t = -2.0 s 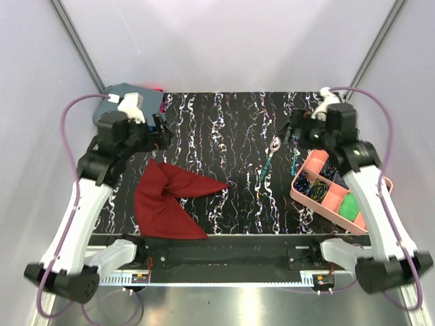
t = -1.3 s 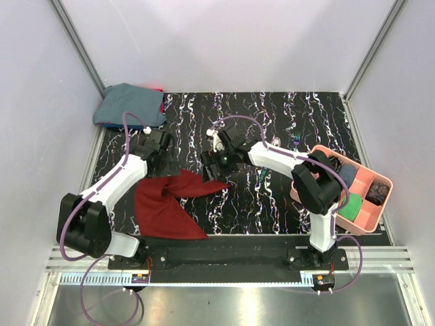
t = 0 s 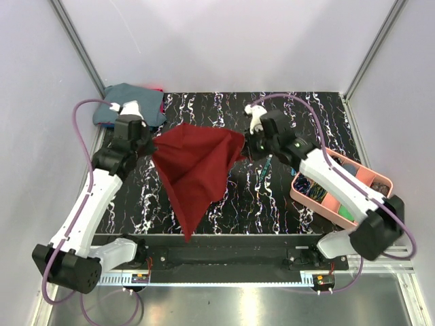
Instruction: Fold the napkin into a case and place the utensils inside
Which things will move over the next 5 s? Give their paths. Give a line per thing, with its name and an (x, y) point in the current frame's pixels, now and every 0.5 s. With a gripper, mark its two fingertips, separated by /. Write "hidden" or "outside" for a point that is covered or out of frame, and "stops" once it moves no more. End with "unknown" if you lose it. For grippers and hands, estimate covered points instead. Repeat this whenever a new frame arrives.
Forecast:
dark red napkin: (196, 165) (192, 180) (188, 197) (188, 197) (188, 197) (188, 195) (196, 183) (210, 175) (219, 172) stops
robot's left gripper: (151, 142)/(151, 142) (150, 149)/(150, 149) (146, 147)/(164, 144) (159, 156)/(176, 159) (155, 154)/(173, 158) (165, 149)/(165, 149) (139, 115)/(149, 112) (194, 147)/(210, 150) (211, 171)/(228, 175) (168, 165)/(186, 160) (179, 133)/(196, 132)
robot's right gripper: (243, 154)/(243, 154) (248, 196)/(264, 193) (249, 175)/(269, 178) (253, 187)/(268, 192) (252, 187)/(262, 189) (255, 182)/(255, 182) (254, 132)/(254, 132) (240, 89)/(240, 89) (237, 92)/(237, 92) (243, 94)/(243, 94) (251, 105)/(251, 105)

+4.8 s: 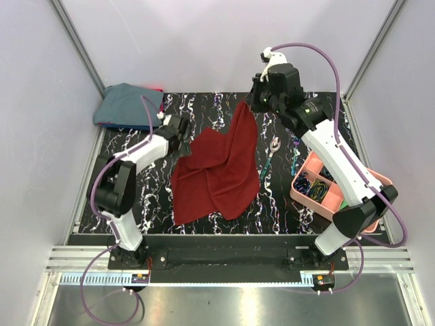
dark red napkin: (219, 173) (219, 173) (219, 174) (214, 172) (205, 161) (210, 181) (201, 165) (193, 153) (198, 180) (201, 192) (201, 189)
robot's left gripper: (168, 157)/(184, 153) (188, 130)/(204, 130) (203, 134)/(206, 134) (187, 125)/(187, 125) (116, 128)/(116, 128) (153, 115)/(153, 115) (138, 97)/(138, 97) (80, 123)/(80, 123) (123, 102)/(123, 102) (136, 136)/(153, 130) (145, 150)/(159, 141)
robot's right gripper: (247, 99)/(247, 99) (249, 110)/(249, 110) (250, 115)/(250, 115) (262, 121)/(262, 121) (304, 149)/(304, 149) (254, 113)/(254, 113) (261, 103)/(261, 103) (290, 135)/(290, 135) (256, 94)/(256, 94) (244, 113)/(257, 111) (242, 139)/(259, 140)

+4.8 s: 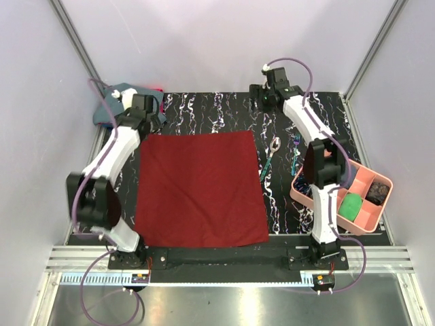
dark red napkin: (200, 192) (202, 185) (204, 179) (206, 173) (206, 173) (206, 173) (206, 173) (206, 173) (206, 173) (206, 173) (202, 172)
robot's left gripper: (132, 135)/(151, 126) (159, 164)/(172, 156) (170, 150)/(183, 141) (168, 151)/(182, 142) (139, 197)/(153, 184) (133, 222)/(139, 214) (136, 224)/(141, 217) (140, 219)/(140, 219) (139, 215)/(139, 215) (138, 214)/(138, 214) (134, 210)/(134, 210)
robot's right gripper: (248, 112)/(266, 112) (235, 147)/(246, 147) (236, 137)/(247, 138) (240, 126)/(255, 126) (240, 135)/(262, 137) (258, 168)/(275, 173) (260, 182)/(277, 188) (262, 200)/(276, 205) (266, 213)/(275, 216) (264, 217)/(273, 220) (267, 215)/(267, 215)

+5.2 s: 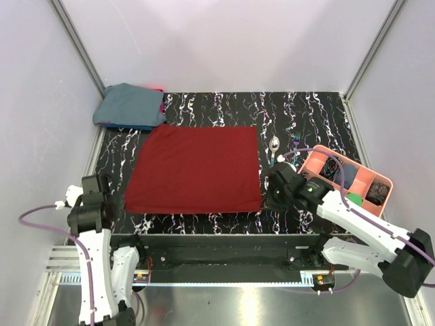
dark red napkin: (198, 171) (167, 181) (186, 184) (195, 177) (202, 166) (203, 174) (203, 177) stops
robot's left gripper: (120, 206)/(120, 206) (70, 164)/(70, 164) (77, 132)/(77, 132) (123, 118)/(123, 118) (139, 132)/(139, 132) (139, 180)/(139, 180) (141, 201)/(141, 201) (142, 208)/(142, 208) (143, 211)/(143, 211) stops
robot's right gripper: (262, 206)/(262, 206) (277, 174)/(277, 174) (285, 133)/(285, 133) (252, 109)/(252, 109) (247, 121)/(247, 121) (262, 161)/(262, 161) (265, 176)/(265, 176) (266, 184)/(266, 184) (266, 189)/(266, 189) stops

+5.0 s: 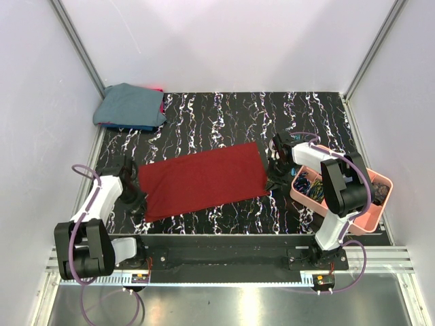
robot's left gripper: (145, 212)/(145, 212) (146, 224)/(146, 224) (134, 215)/(144, 201) (154, 194)/(154, 194) (145, 184)/(146, 183) (163, 168)/(163, 168) (154, 171)/(154, 171) (144, 172)/(144, 172) (127, 169)/(127, 168) (171, 164)/(174, 163) (179, 177)/(182, 176)
robot's right gripper: (267, 190)/(267, 190) (267, 190)/(267, 190) (267, 189)/(268, 189) (256, 171)/(268, 173) (249, 157)/(260, 158) (234, 149)/(236, 149) (243, 148)/(246, 149) (245, 146)/(249, 147) (251, 142)/(262, 145) (245, 162)/(259, 162) (247, 167)/(261, 165)

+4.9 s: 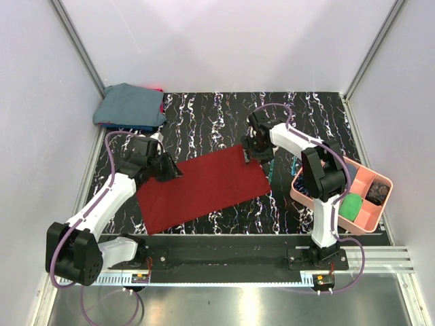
dark red napkin: (202, 187) (204, 186) (212, 184) (220, 181) (214, 182) (207, 186) (203, 189) stops
robot's left gripper: (179, 175)/(181, 174) (180, 176)/(183, 175) (194, 180)/(196, 180) (217, 176)/(218, 175) (209, 177)/(211, 176) (187, 193)/(188, 192) (185, 192)/(186, 191) (178, 195)/(179, 195) (178, 195)/(179, 195) (172, 193)/(174, 192) (176, 177)/(184, 175)
robot's right gripper: (247, 165)/(262, 163) (251, 167)/(257, 166) (255, 164)/(255, 164) (262, 154)/(262, 154) (235, 162)/(235, 162) (215, 166)/(215, 166) (198, 176)/(198, 176) (194, 176)/(194, 176) (188, 176)/(188, 176) (181, 178)/(189, 179) (191, 173)/(202, 174)

